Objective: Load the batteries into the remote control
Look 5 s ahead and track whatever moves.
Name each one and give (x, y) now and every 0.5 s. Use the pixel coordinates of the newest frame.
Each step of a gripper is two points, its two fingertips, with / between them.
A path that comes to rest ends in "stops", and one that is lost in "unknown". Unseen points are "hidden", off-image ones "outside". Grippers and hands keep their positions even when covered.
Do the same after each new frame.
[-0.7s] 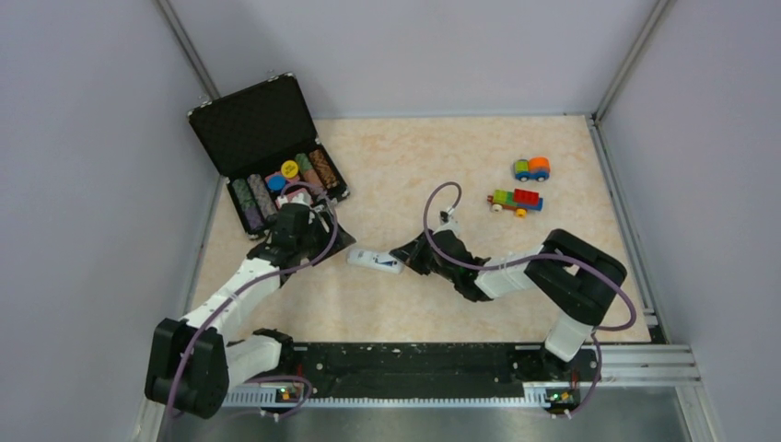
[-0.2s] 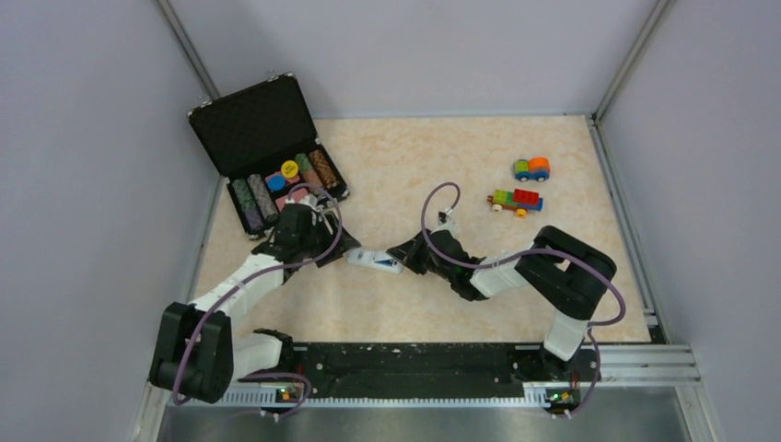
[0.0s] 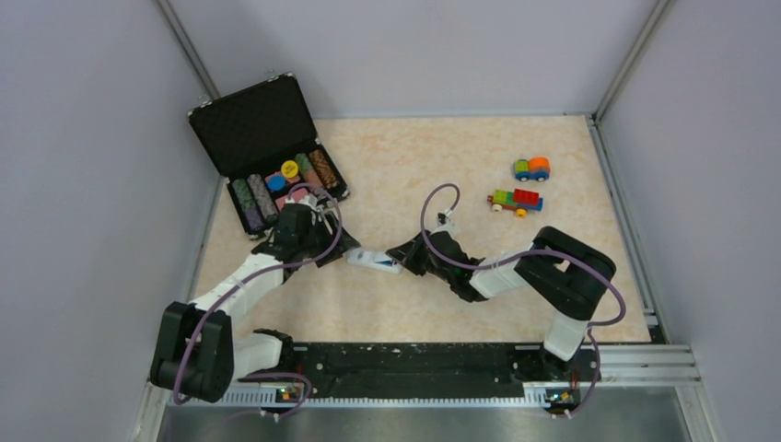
white remote control: (375, 260) (375, 260) (375, 260) (375, 260) (379, 257) (388, 252) stops
robot's left gripper: (342, 254)/(358, 244) (344, 259)/(360, 249) (351, 259)/(363, 252) (357, 256)/(365, 251) (357, 256)/(365, 251) (357, 254)/(365, 248) (357, 253)/(365, 248) (355, 255)/(364, 249) (352, 254)/(362, 249) (332, 246)/(346, 238) (288, 251)/(318, 233)
robot's right gripper: (389, 252)/(389, 253) (389, 254)/(390, 254) (386, 255)/(387, 256) (385, 257)/(388, 259) (386, 257)/(392, 262) (389, 262)/(397, 267) (392, 266)/(400, 272) (388, 253)/(390, 254) (389, 261)/(391, 262) (381, 245)/(405, 245) (377, 265)/(401, 255)

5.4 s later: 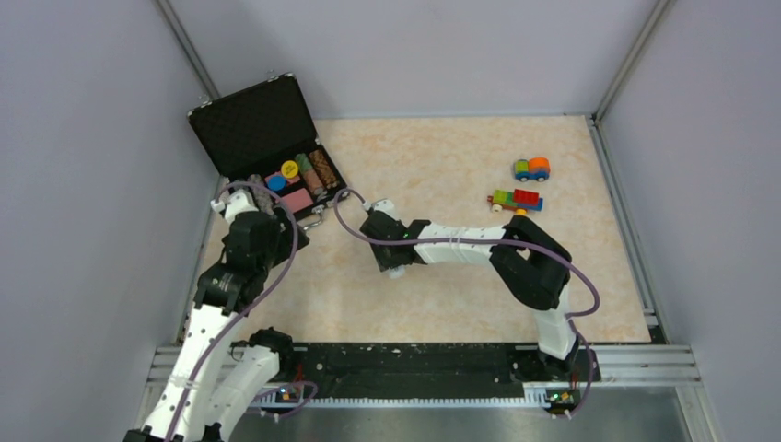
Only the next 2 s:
white remote control: (388, 252) (445, 233) (462, 242) stops
robot's right gripper: (385, 261)/(399, 255) (439, 239)/(454, 236) (457, 247)/(471, 242) (453, 250)/(477, 242) (470, 226)/(491, 223)

